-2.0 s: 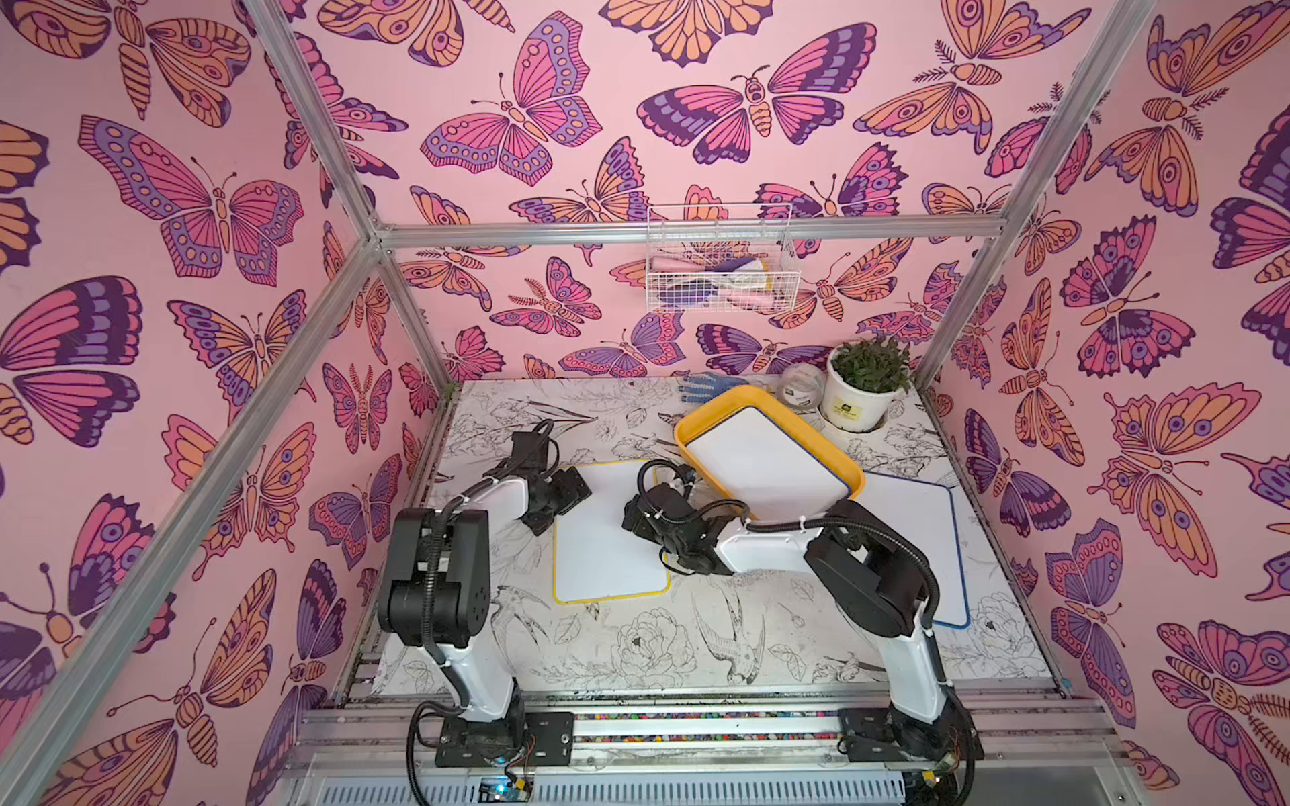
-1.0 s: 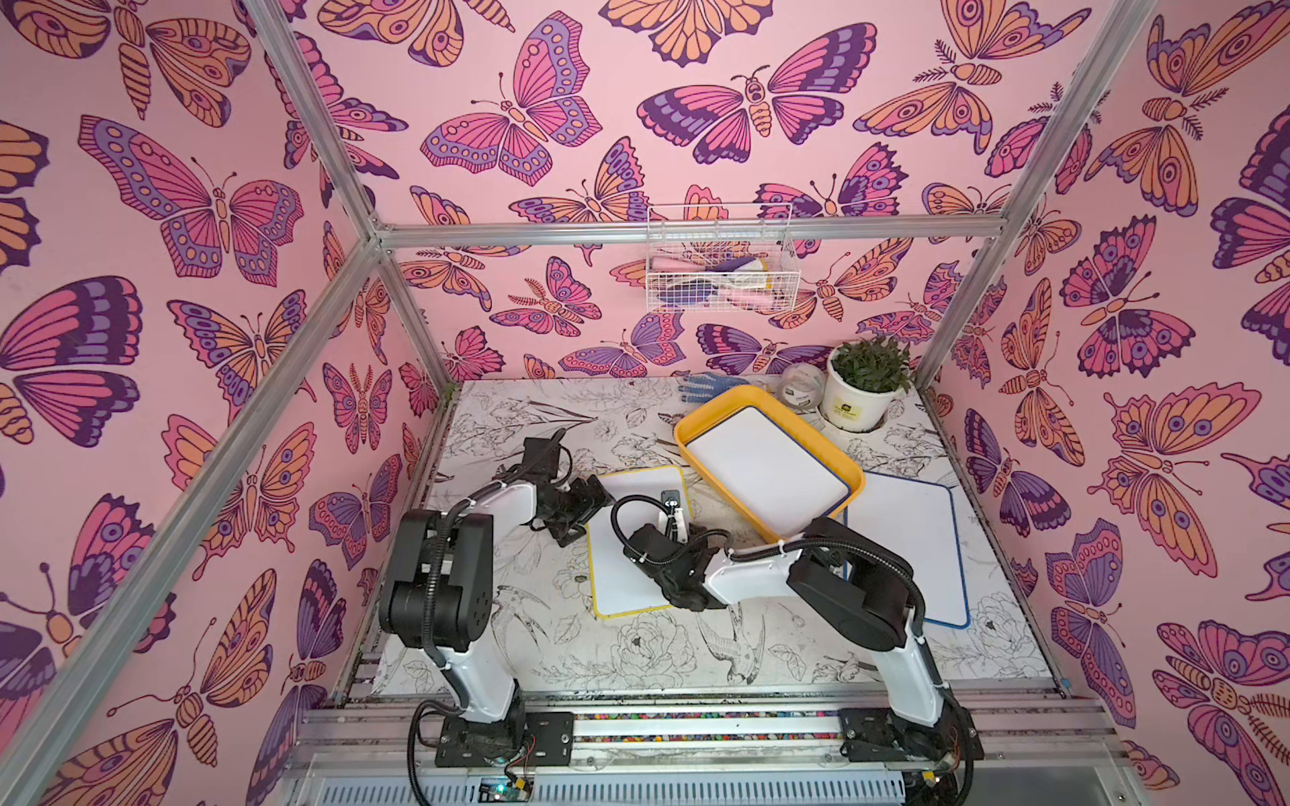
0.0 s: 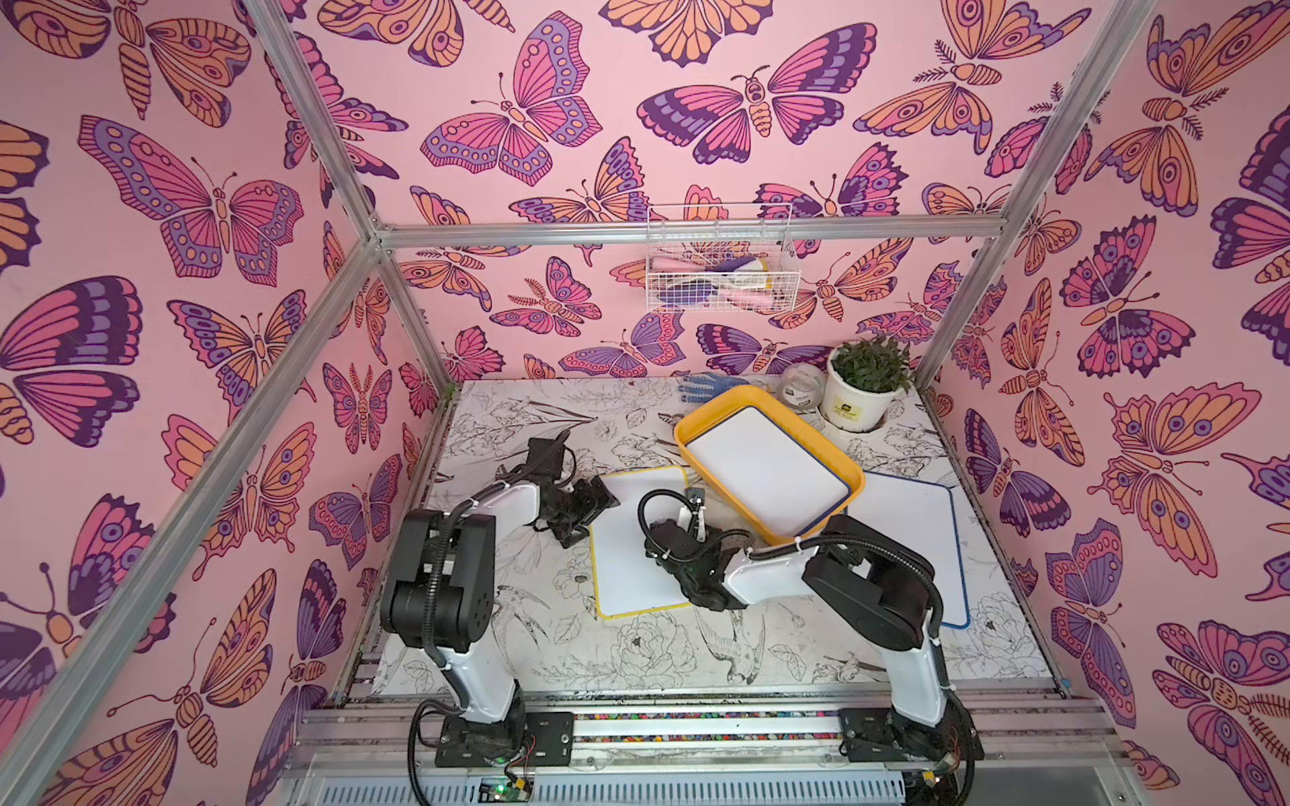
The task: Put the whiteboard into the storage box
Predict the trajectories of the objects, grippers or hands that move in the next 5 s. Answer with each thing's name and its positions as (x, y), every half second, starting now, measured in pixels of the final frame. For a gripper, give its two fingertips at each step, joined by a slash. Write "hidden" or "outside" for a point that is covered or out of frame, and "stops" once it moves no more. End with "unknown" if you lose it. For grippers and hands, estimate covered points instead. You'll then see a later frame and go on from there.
yellow-framed whiteboard: (645, 538) (638, 539) (631, 541) (628, 547) (634, 550) (630, 545) (627, 543) (627, 543) (628, 538) (629, 507) (668, 458)
robot's left gripper: (589, 534)/(619, 505) (589, 533)/(620, 505) (582, 526)/(614, 500) (586, 522)/(616, 496) (588, 525)/(616, 497) (580, 532)/(606, 501) (576, 535)/(601, 502) (571, 537)/(596, 504) (568, 541)/(593, 506) (553, 516)/(579, 482) (558, 504)/(583, 475)
robot's right gripper: (655, 525)/(698, 528) (654, 527)/(695, 535) (653, 523)/(685, 545) (645, 523)/(661, 557) (645, 524)/(662, 553) (644, 520)/(657, 540) (646, 523)/(652, 532) (653, 534)/(655, 537) (653, 528)/(654, 530) (649, 500)/(651, 501) (689, 450)/(691, 451)

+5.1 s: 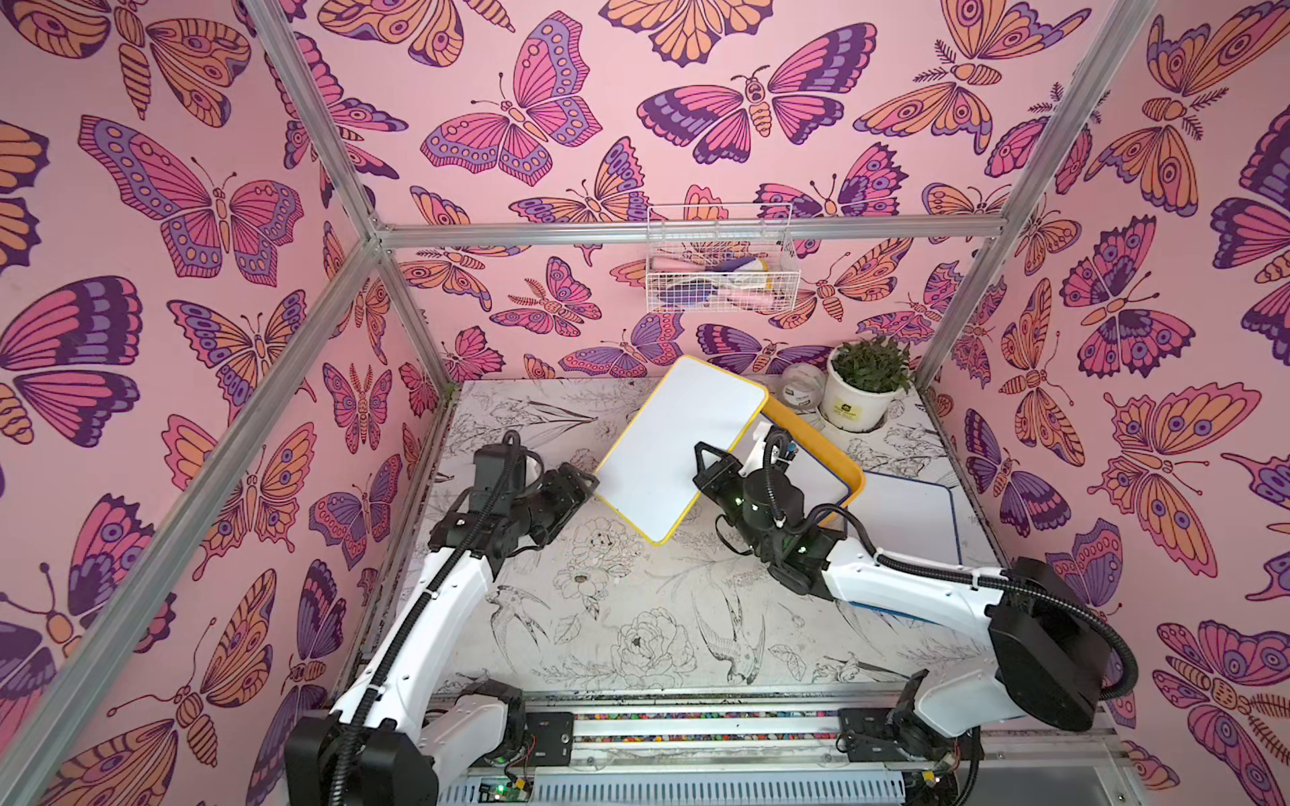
yellow-framed whiteboard: (677, 447) (719, 437) (730, 431) (719, 438) (709, 438) (689, 433) (679, 433) (695, 441) (712, 447) (725, 440) (767, 443)
robot's left gripper: (571, 510)/(595, 480) (613, 520)/(625, 490) (639, 486)/(644, 459) (646, 465)/(649, 448) (648, 450)/(649, 446) (612, 435)/(612, 433) (603, 423)/(603, 422) (626, 426)/(626, 424) (651, 429)/(651, 428) (662, 425)/(662, 417) (642, 422)/(654, 401)
robot's right gripper: (698, 444)/(699, 445) (740, 438)/(741, 440) (749, 437)/(749, 439) (741, 443)/(741, 445) (736, 444)/(736, 446) (720, 443)/(721, 464) (776, 467)/(783, 489) (791, 450)/(796, 470) (779, 461)/(782, 472) (789, 452)/(789, 454) (817, 457)/(817, 458)

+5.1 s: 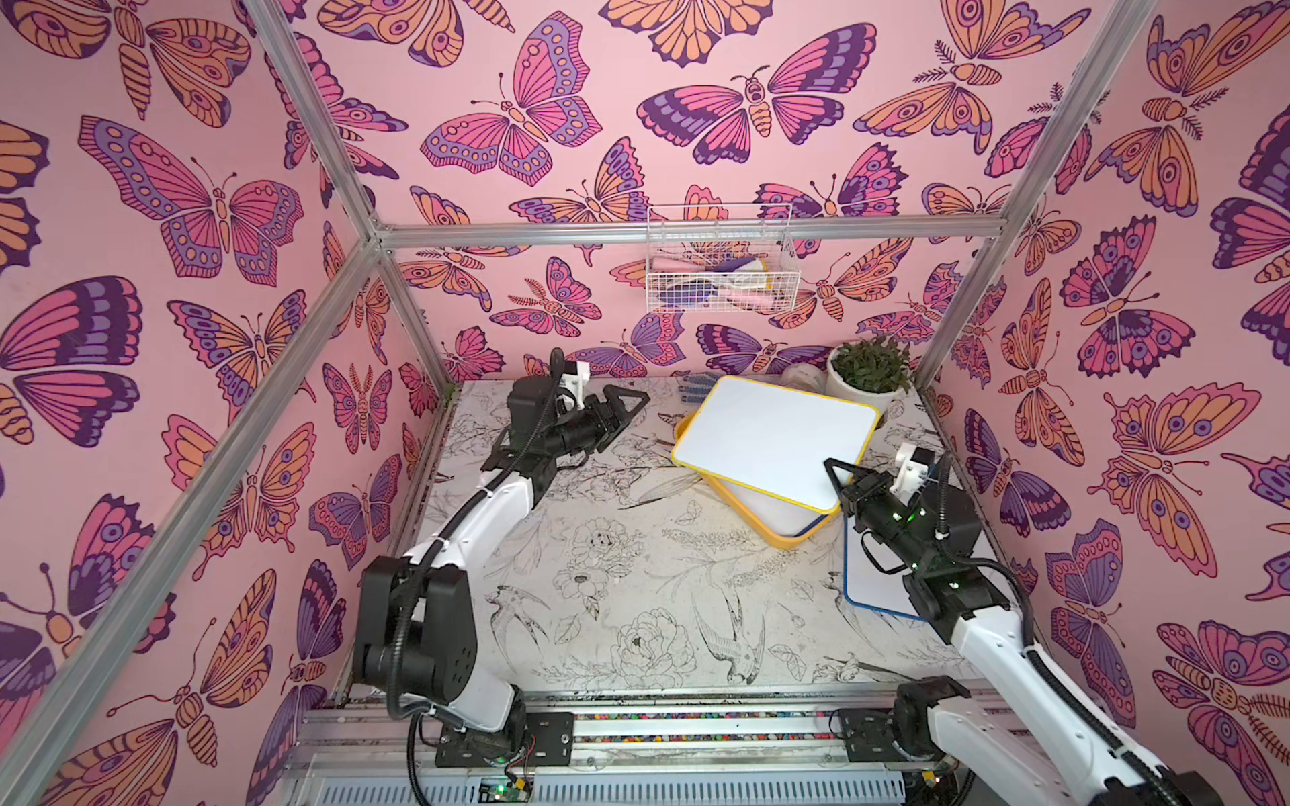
yellow-framed whiteboard: (776, 443) (810, 455) (797, 451) (784, 443) (783, 444) (771, 455) (766, 460) stops
robot's left gripper: (630, 418)/(648, 397) (619, 442)/(660, 431) (612, 439)/(655, 438) (595, 440)/(637, 435) (591, 441)/(631, 432) (590, 446)/(630, 435) stops
robot's right gripper: (827, 461)/(827, 463) (847, 475)/(847, 477) (828, 468)/(829, 470) (809, 456)/(809, 459) (802, 458)/(803, 461) (786, 470)/(787, 472) (780, 469)/(781, 472) (784, 482)/(792, 506) (796, 479)/(816, 513) (818, 502)/(840, 524) (803, 523)/(817, 535)

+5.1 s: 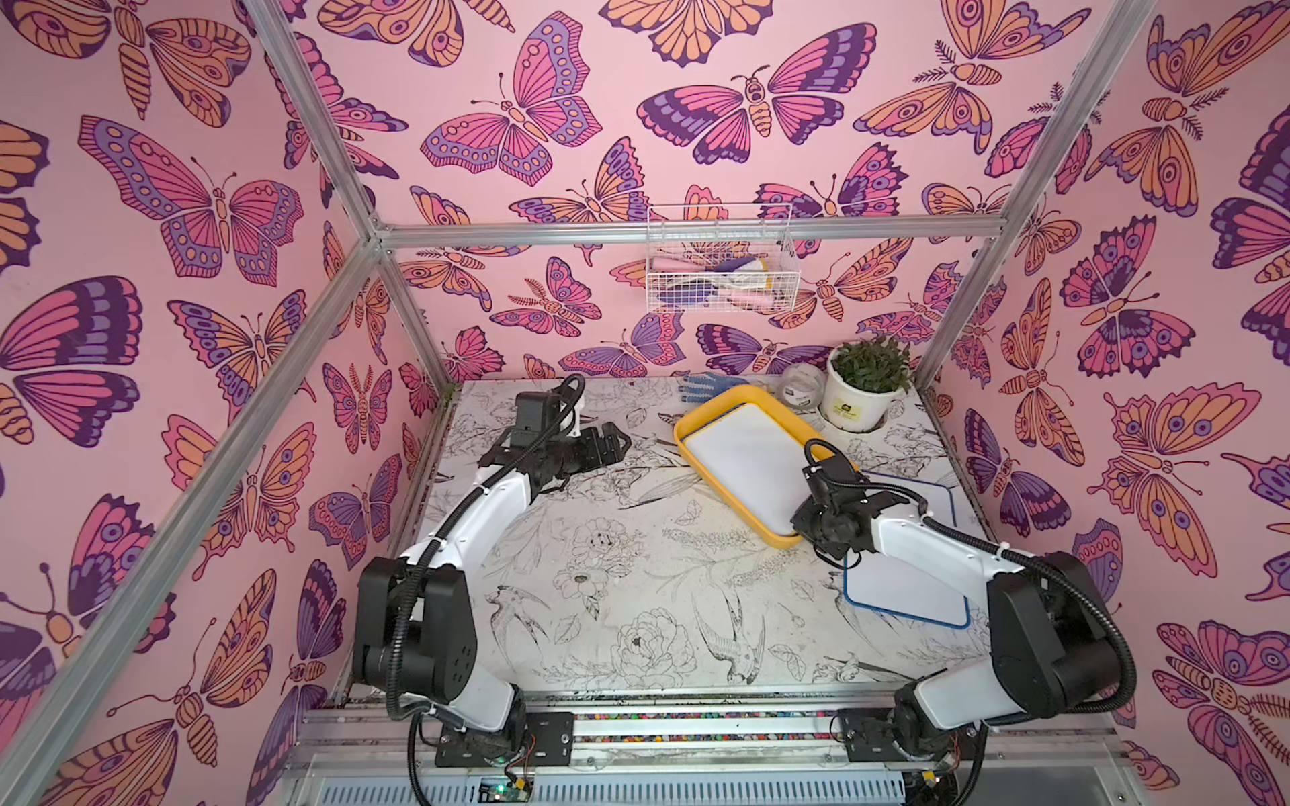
yellow-framed whiteboard: (764, 467) (724, 463) (615, 457) (615, 457) (613, 457) (613, 457) (613, 457) (613, 452) (611, 437) stops
yellow storage box: (766, 463) (726, 459) (615, 453) (615, 453) (613, 453) (613, 453) (613, 453) (613, 448) (611, 433) stops
blue-framed whiteboard: (903, 546) (903, 546) (903, 546) (903, 546) (903, 546) (902, 546) (888, 547) (831, 551) (752, 566) stops
robot's left gripper: (590, 453)/(629, 441) (571, 451)/(609, 436) (563, 450)/(600, 434) (578, 456)/(615, 440) (671, 503)/(711, 500) (685, 523)/(726, 526) (667, 517)/(709, 518) (635, 509)/(674, 500) (591, 482)/(624, 460) (607, 475)/(646, 459) (652, 504)/(695, 498)
robot's right gripper: (803, 527)/(812, 534) (785, 513)/(790, 515) (682, 450)/(702, 451) (757, 479)/(791, 484) (833, 531)/(867, 551) (819, 532)/(849, 551) (809, 533)/(839, 549) (746, 547)/(777, 554) (666, 582)/(696, 577) (712, 541)/(749, 541) (765, 547)/(808, 556)

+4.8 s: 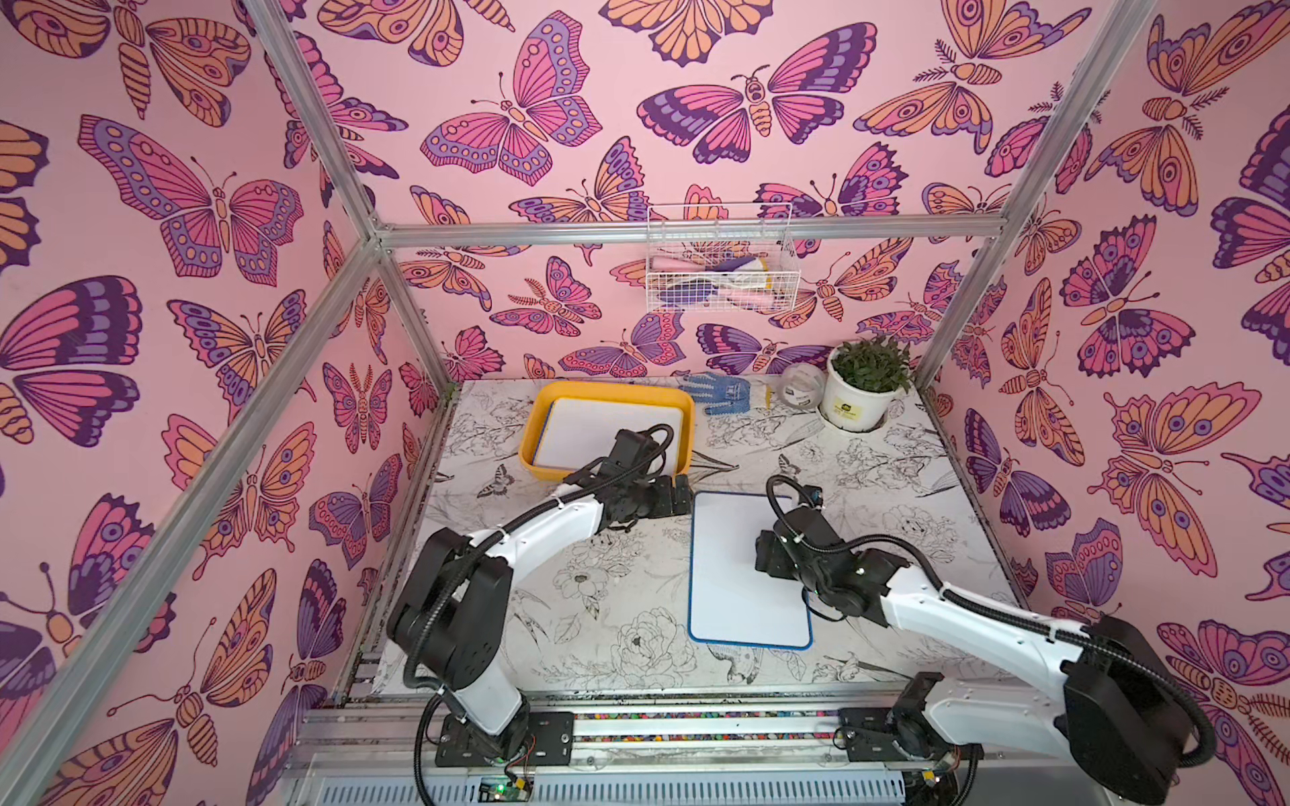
blue-framed whiteboard: (750, 568) (750, 568) (750, 568) (750, 568) (724, 567) (705, 569) (697, 569) stops
robot's left gripper: (647, 503)/(691, 496) (672, 484)/(713, 478) (657, 518)/(703, 516) (643, 549)/(693, 543) (638, 553)/(687, 543) (625, 565)/(673, 553) (635, 564)/(680, 551) (640, 558)/(682, 545) (640, 550)/(680, 539) stops
robot's right gripper: (757, 542)/(800, 549) (768, 547)/(810, 556) (772, 555)/(816, 566) (766, 558)/(814, 570) (736, 549)/(782, 555) (710, 555)/(754, 560) (711, 555)/(758, 563) (705, 554)/(750, 564) (716, 552)/(749, 580) (732, 552)/(748, 593) (730, 547)/(743, 587)

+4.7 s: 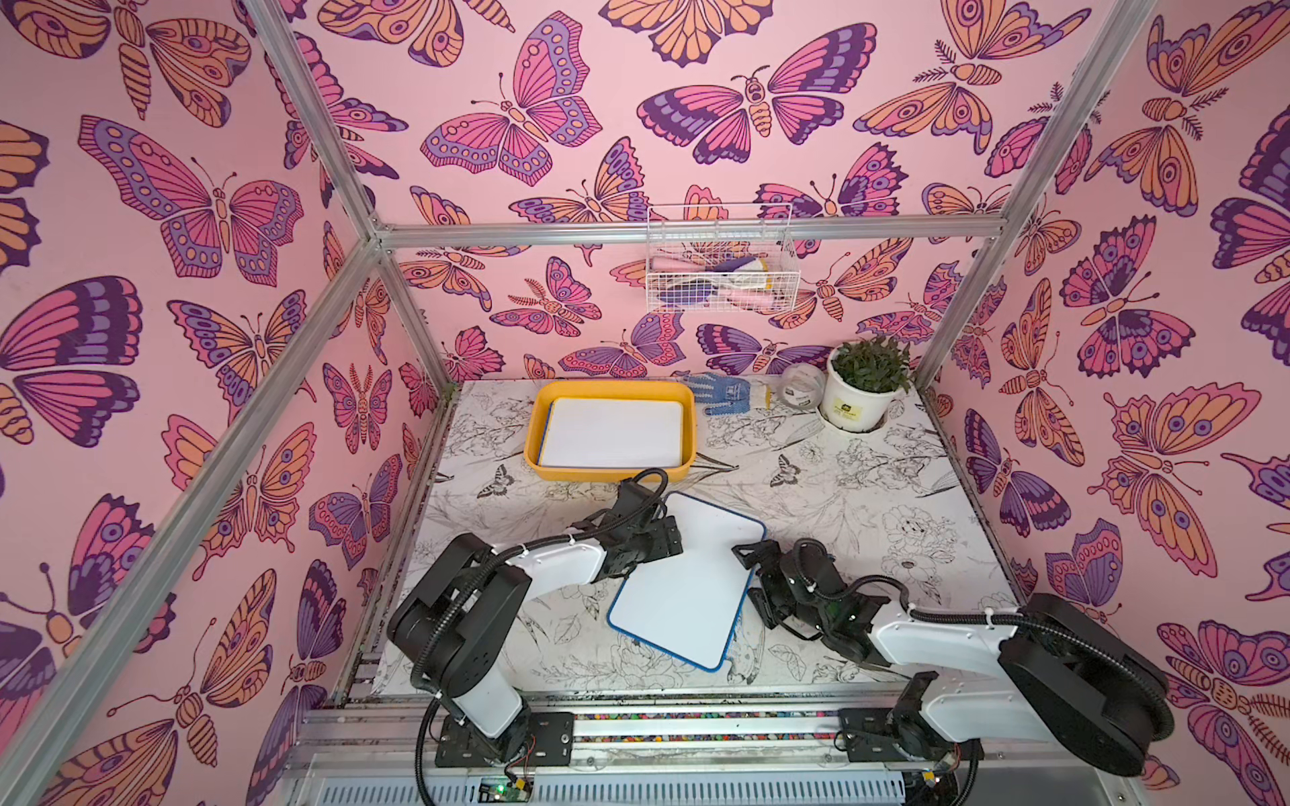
blue-framed whiteboard: (689, 578) (687, 571) (685, 564) (687, 563) (689, 566) (700, 571) (710, 569) (720, 571) (748, 555) (774, 509) (779, 469)
robot's left gripper: (640, 549)/(680, 538) (635, 546)/(676, 535) (636, 548)/(674, 534) (635, 549)/(674, 535) (637, 545)/(675, 531) (649, 553)/(686, 538) (659, 559)/(694, 544) (662, 565)/(697, 550) (647, 576)/(680, 553) (652, 573)/(671, 541) (666, 545)/(671, 512)
robot's right gripper: (733, 550)/(747, 592) (722, 546)/(742, 581) (706, 549)/(745, 565) (714, 537)/(744, 562) (714, 536)/(718, 572) (725, 537)/(734, 569) (742, 543)/(748, 558) (754, 550)/(755, 553) (785, 550)/(786, 552) (807, 491)/(809, 493) (806, 463)/(807, 464)

